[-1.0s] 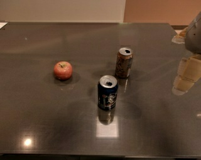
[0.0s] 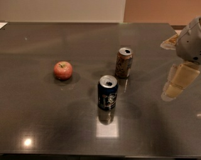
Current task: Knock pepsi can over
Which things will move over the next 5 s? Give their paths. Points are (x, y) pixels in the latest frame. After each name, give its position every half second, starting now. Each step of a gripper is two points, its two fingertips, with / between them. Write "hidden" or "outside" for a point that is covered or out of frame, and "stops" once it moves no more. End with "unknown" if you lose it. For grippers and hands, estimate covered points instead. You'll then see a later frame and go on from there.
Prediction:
blue pepsi can: (107, 92) (107, 92) (107, 92) (107, 92) (107, 92) (107, 92) (107, 92) (107, 92) (107, 92) (114, 85) (122, 84)
robot gripper with yellow fingers: (161, 46)/(165, 98) (143, 56)/(147, 109) (128, 63)/(132, 118) (122, 67)/(121, 120) (119, 68)/(114, 119) (115, 68)/(107, 117) (110, 71)/(101, 114) (105, 73)/(97, 108) (101, 77)/(96, 98) (106, 71)/(103, 90) (112, 72)/(112, 92)

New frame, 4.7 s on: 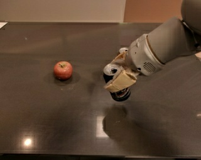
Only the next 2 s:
blue pepsi can: (117, 82) (125, 85) (128, 90) (126, 96) (125, 102)
robot gripper with yellow fingers: (107, 69)/(105, 88) (114, 74)/(116, 93) (116, 81)/(120, 101) (114, 90)/(121, 109) (112, 98)/(121, 117)

